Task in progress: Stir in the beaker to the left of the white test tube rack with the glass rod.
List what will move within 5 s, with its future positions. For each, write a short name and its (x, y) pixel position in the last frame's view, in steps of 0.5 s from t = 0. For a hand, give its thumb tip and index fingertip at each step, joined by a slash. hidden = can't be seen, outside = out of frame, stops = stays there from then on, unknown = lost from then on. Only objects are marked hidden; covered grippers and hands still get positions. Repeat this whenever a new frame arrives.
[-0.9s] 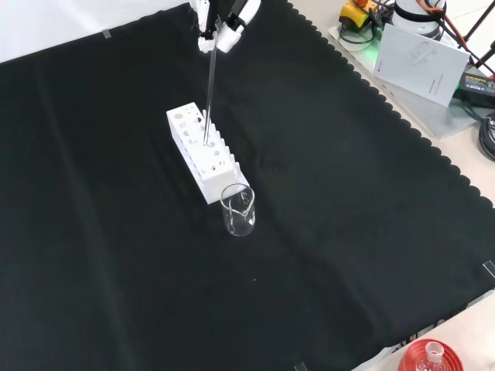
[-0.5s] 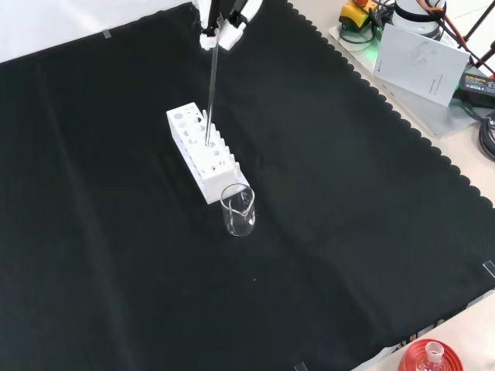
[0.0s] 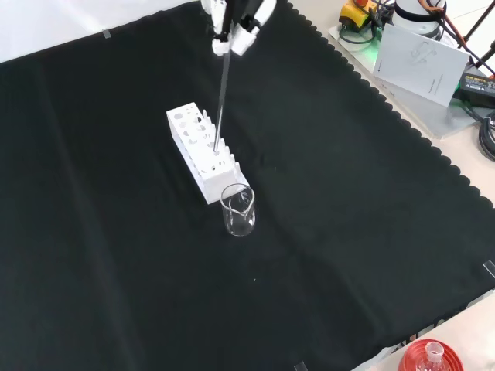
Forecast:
glass stirring rod: (224, 89) (241, 105) (258, 131) (261, 148) (260, 148) (244, 136) (228, 125) (221, 122) (228, 132) (236, 141) (243, 150)
white five-fingered robot hand: (237, 49)/(221, 49) (256, 64)/(241, 65) (271, 92)/(256, 95) (275, 109)/(260, 112) (273, 108)/(258, 112) (256, 99)/(241, 103) (239, 90)/(224, 93) (231, 88)/(217, 90) (239, 95)/(224, 98) (246, 105)/(231, 108) (252, 115)/(238, 118)

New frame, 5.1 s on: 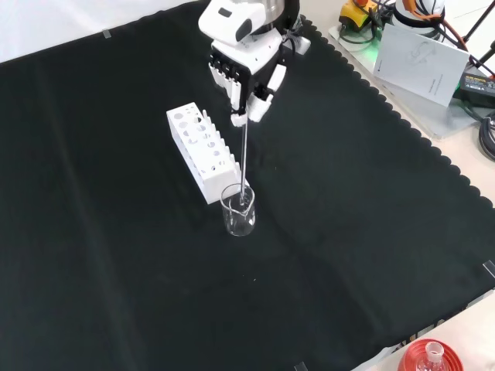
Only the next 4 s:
glass stirring rod: (244, 151) (252, 172) (234, 177) (222, 168) (236, 166) (246, 177) (241, 184) (227, 169) (231, 156)
white five-fingered robot hand: (254, 117)/(240, 121) (263, 138)/(249, 143) (244, 146)/(230, 151) (226, 134)/(212, 138) (240, 133)/(226, 137) (253, 145)/(239, 150) (248, 152)/(235, 157) (230, 133)/(217, 136) (235, 120)/(221, 124)

